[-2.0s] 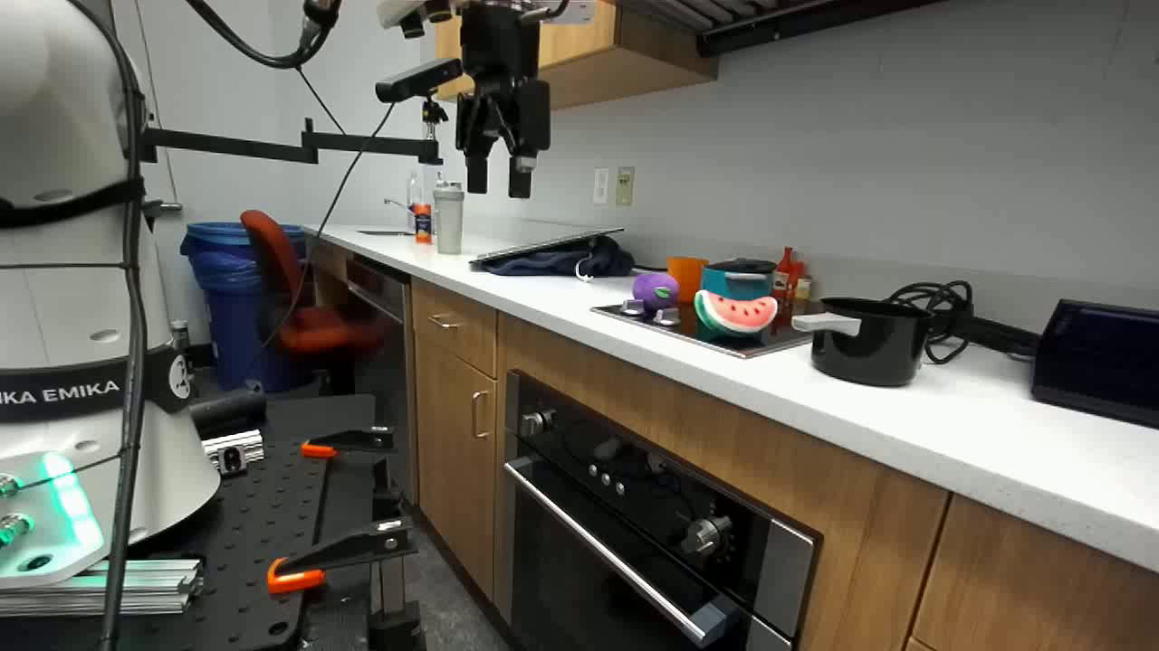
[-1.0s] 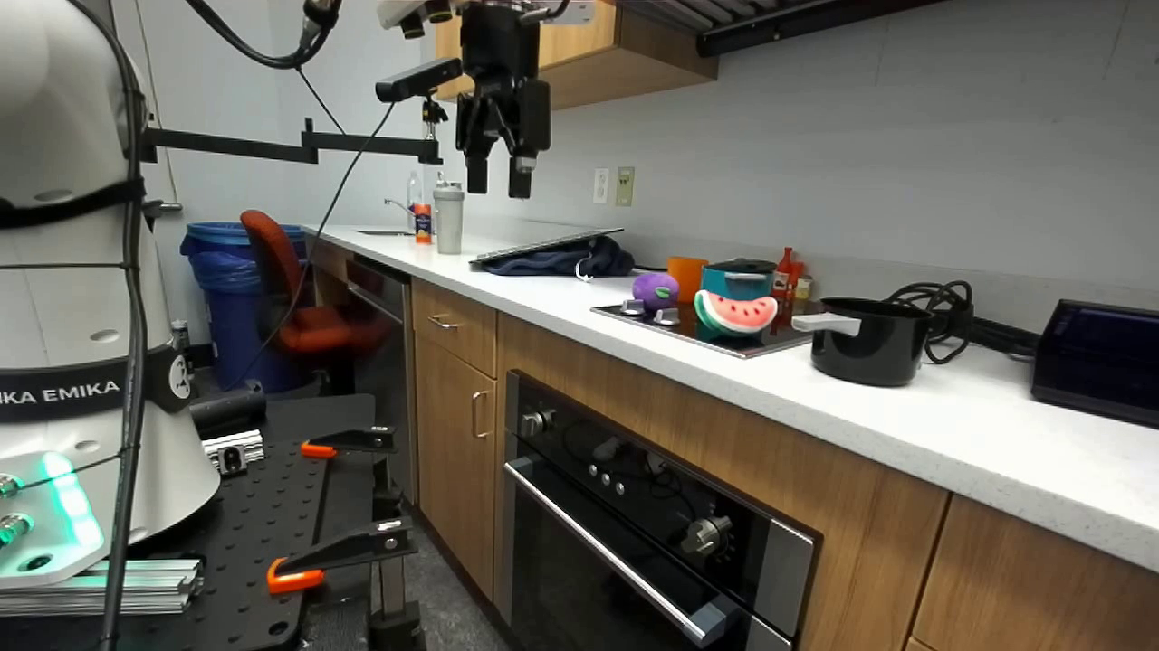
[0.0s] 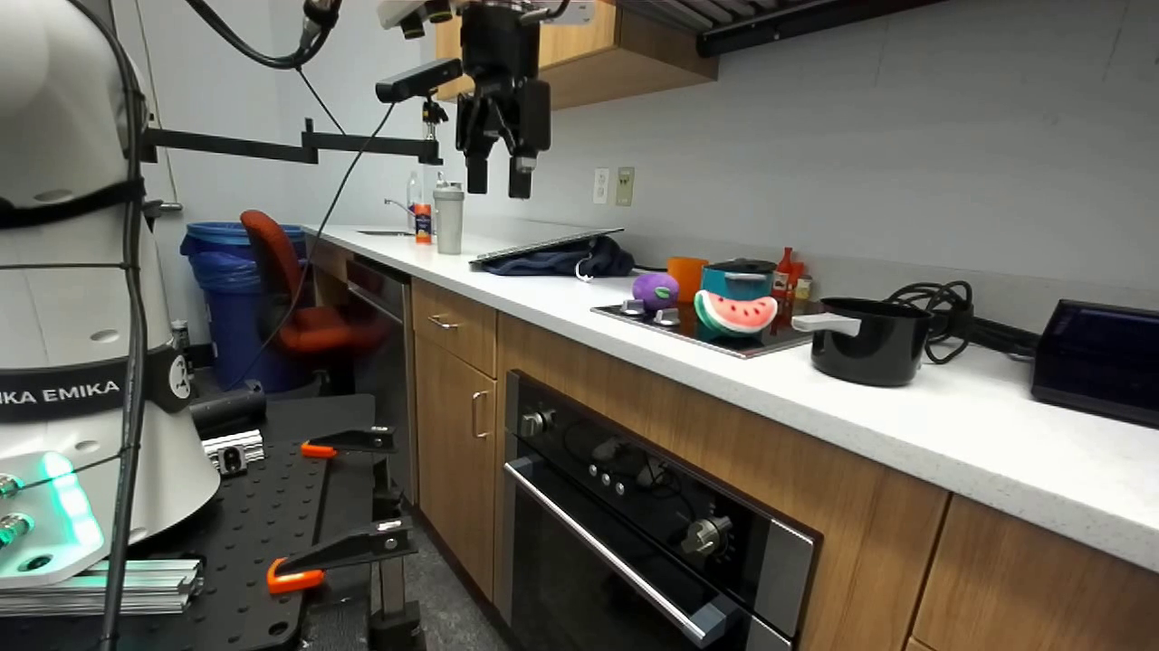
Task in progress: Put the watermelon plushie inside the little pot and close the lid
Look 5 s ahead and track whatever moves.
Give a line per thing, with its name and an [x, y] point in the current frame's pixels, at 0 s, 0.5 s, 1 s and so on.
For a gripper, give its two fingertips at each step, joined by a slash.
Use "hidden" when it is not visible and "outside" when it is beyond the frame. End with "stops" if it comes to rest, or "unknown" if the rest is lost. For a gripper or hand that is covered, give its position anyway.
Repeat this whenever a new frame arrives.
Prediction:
gripper: [520, 198]/[480, 195] [520, 198]/[480, 195] [539, 210]/[498, 207] [594, 226]/[547, 226] [646, 226]/[593, 231] [681, 234]/[628, 241] [698, 241]/[644, 249] [692, 254]/[639, 260] [714, 275]/[662, 276] [747, 290]/[697, 288] [749, 312]/[713, 308]

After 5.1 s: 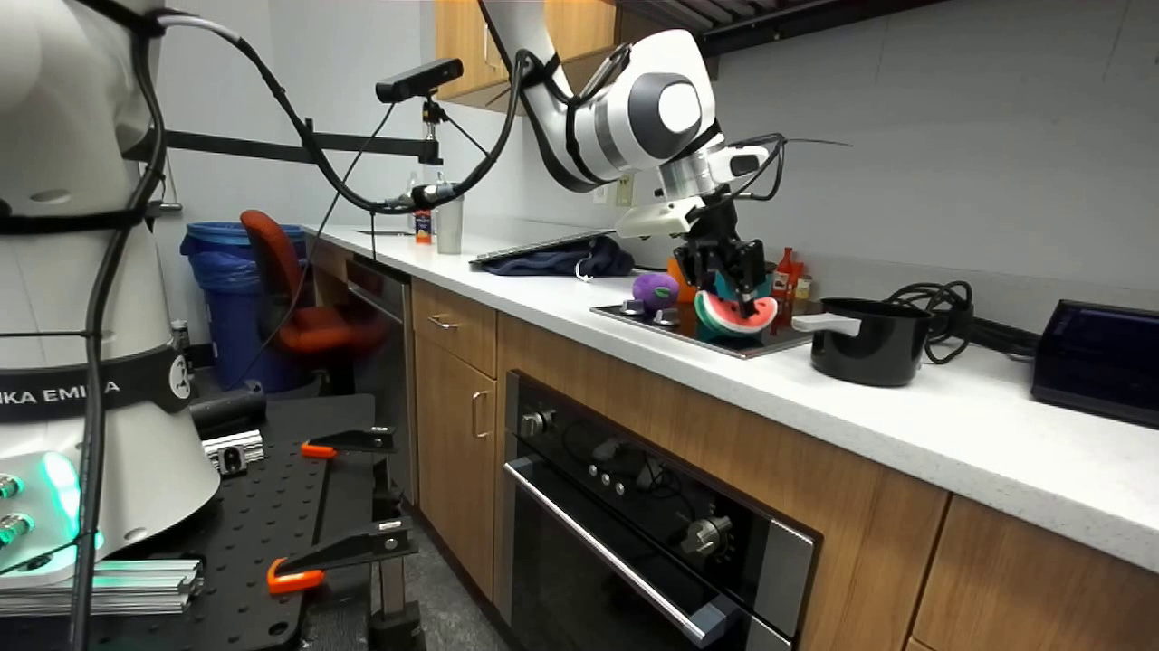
watermelon slice plushie: [735, 315] [749, 313] [785, 270] [823, 224] [838, 229] [848, 259] [871, 267] [880, 276] [878, 287] [870, 293] [863, 296]
gripper: [749, 314]/[716, 310] [747, 317]/[739, 315] [755, 273]/[751, 273] [819, 208]/[814, 209] [832, 230]/[827, 231] [836, 268]/[831, 269] [864, 270]/[858, 271] [877, 277]/[871, 278] [877, 291]/[858, 294] [885, 290]/[833, 301] [886, 282]/[828, 296]

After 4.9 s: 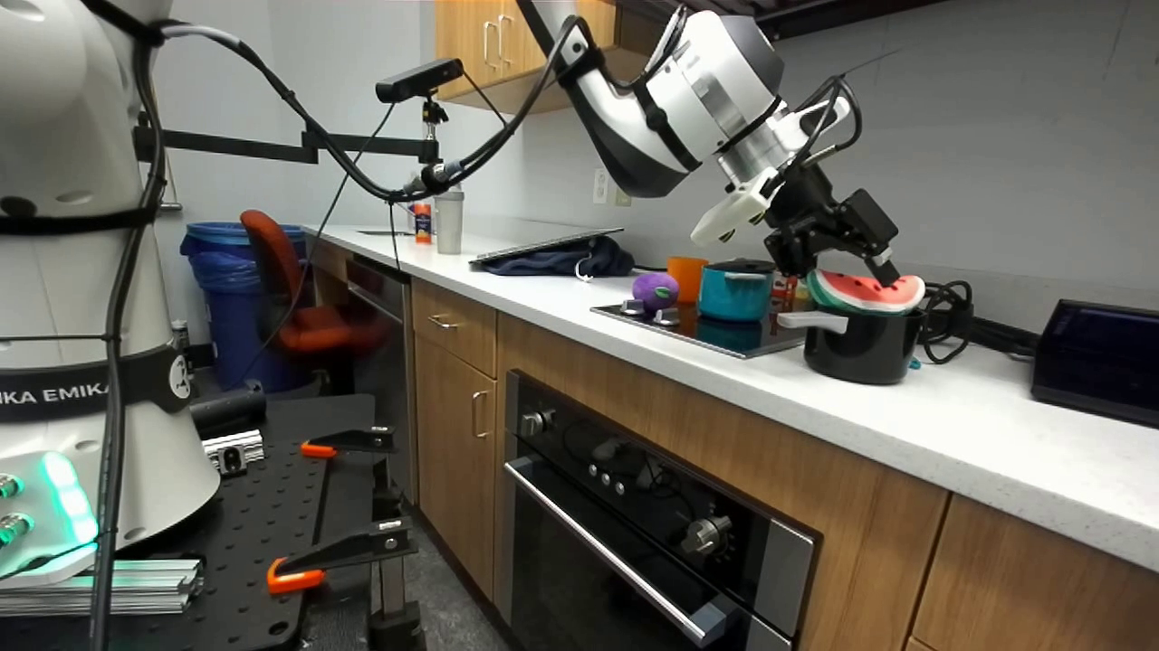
watermelon slice plushie: [866, 297] [857, 293] [857, 293] [857, 293] [857, 293] [857, 293] [857, 294] [855, 297] [850, 305] [830, 306] [835, 310]
black pot with gray handle: [858, 340] [849, 338] [849, 338] [849, 338] [849, 338] [849, 338] [849, 338] [849, 338] [847, 337] [830, 325] [834, 323]
gripper: [888, 284]/[829, 297] [873, 276]/[817, 289] [834, 258]/[784, 269] [846, 248]/[794, 262] [885, 243]/[825, 262] [905, 251]/[863, 265] [876, 279]/[872, 280] [864, 295]/[864, 295] [862, 299]/[862, 299] [829, 347]/[828, 347] [832, 342]/[831, 342]

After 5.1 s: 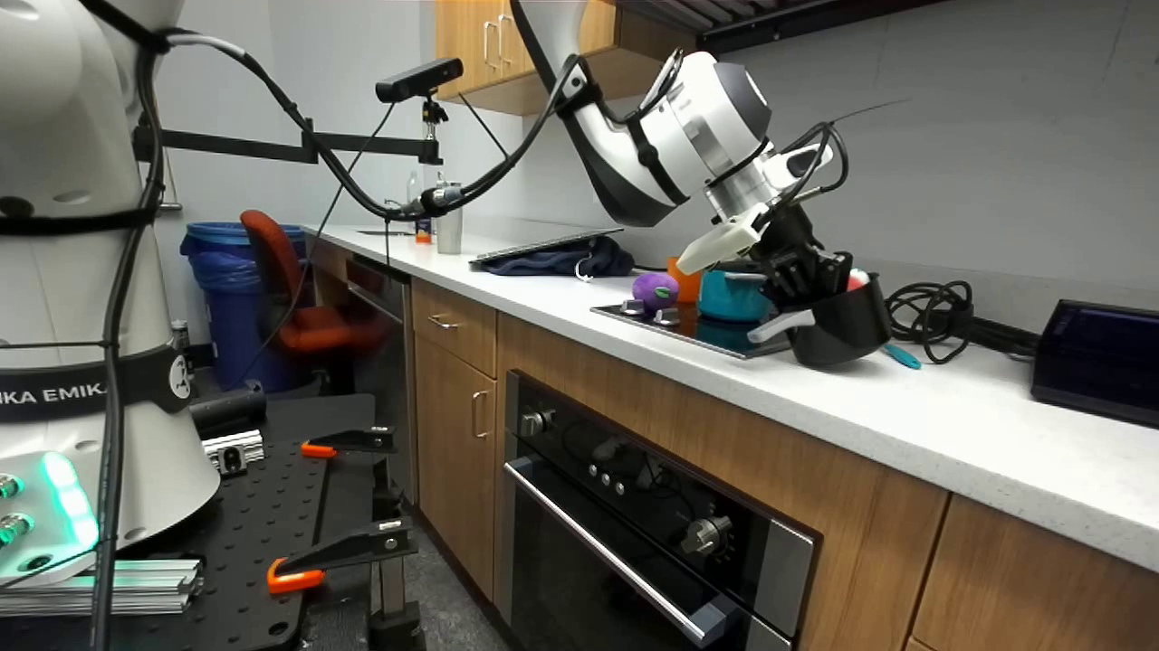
dark pot lid: [742, 266] [742, 266] [742, 266] [742, 266] [742, 266] [742, 266] [742, 266] [742, 266] [742, 266] [746, 264] [783, 246]
gripper: [836, 335]/[835, 335] [845, 292]/[844, 293] [831, 256]/[830, 256] [811, 241]/[811, 241] [799, 227]/[791, 230] [782, 225]/[747, 237] [764, 228]/[719, 243] [759, 244]/[715, 258] [751, 258]/[732, 264] [748, 258]/[741, 260] [781, 239]/[773, 242]

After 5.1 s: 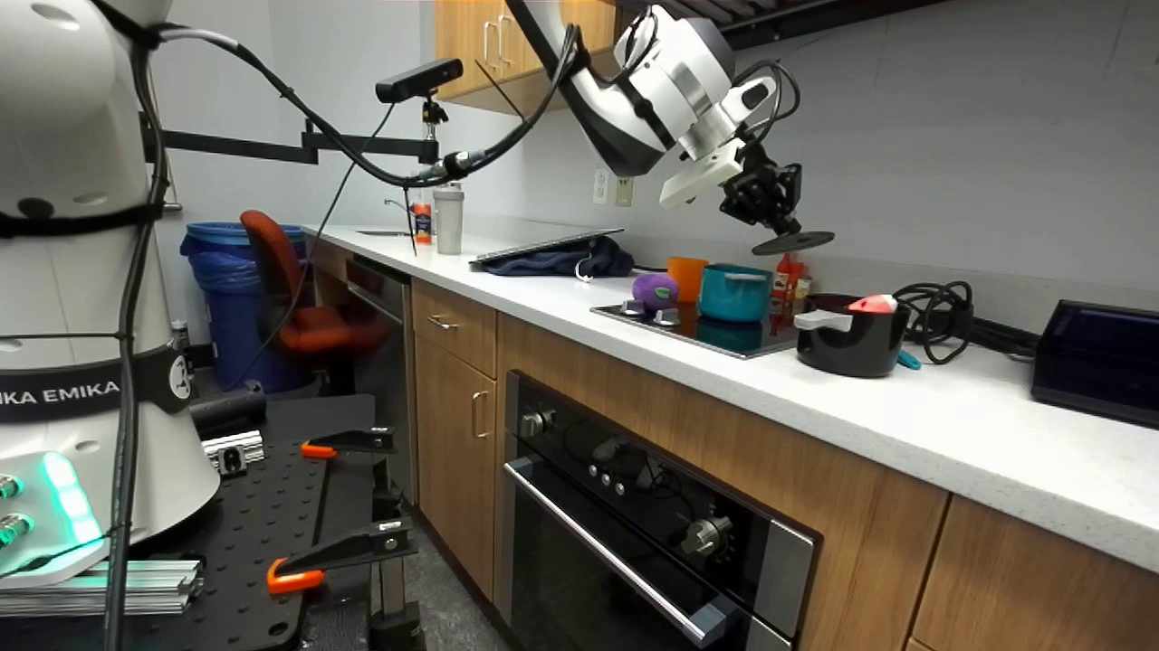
dark pot lid: [793, 240] [814, 252] [834, 264] [850, 273] [857, 284] [865, 294] [872, 293] [876, 290] [869, 291] [860, 293] [851, 295]
gripper: [794, 232]/[787, 234] [845, 217]/[837, 220] [864, 240]/[856, 242] [845, 264]/[838, 265] [858, 271]/[850, 272] [864, 284]/[856, 284] [875, 283]/[867, 283] [875, 277]/[867, 277] [870, 288]/[860, 287] [886, 287]/[845, 283] [880, 285]/[829, 282]

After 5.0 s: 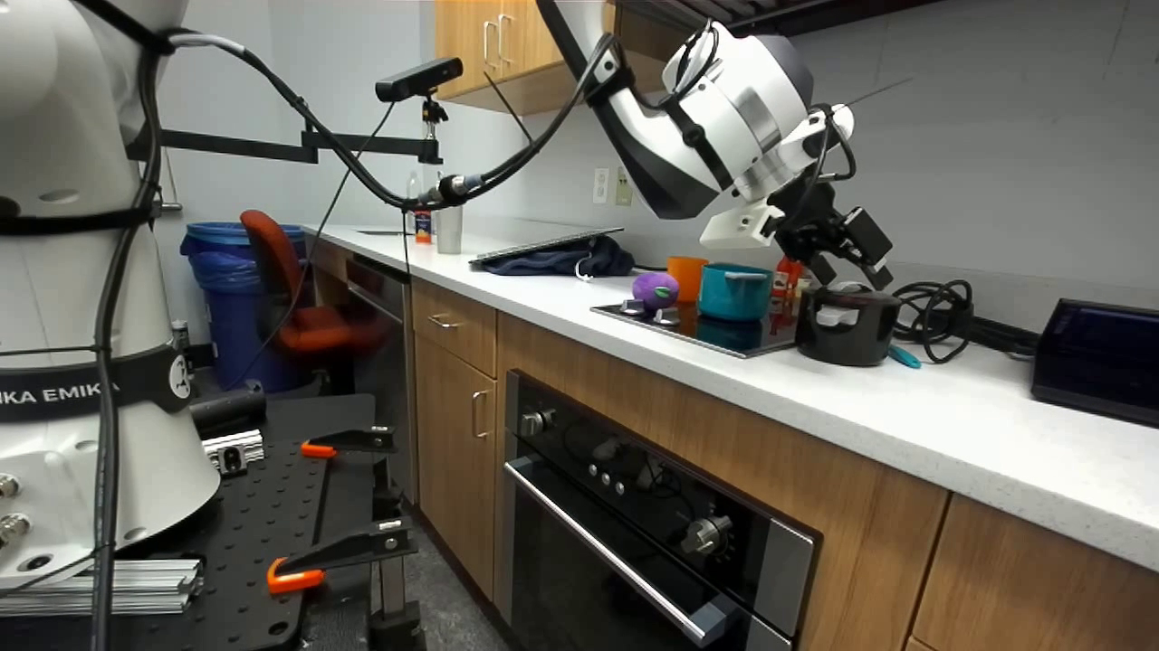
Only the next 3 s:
gripper: [880, 285]/[829, 282] [869, 260]/[818, 261] [809, 245]/[762, 250] [731, 237]/[695, 245] [687, 208]/[663, 225] [655, 171]/[642, 199] [647, 162]/[637, 192]

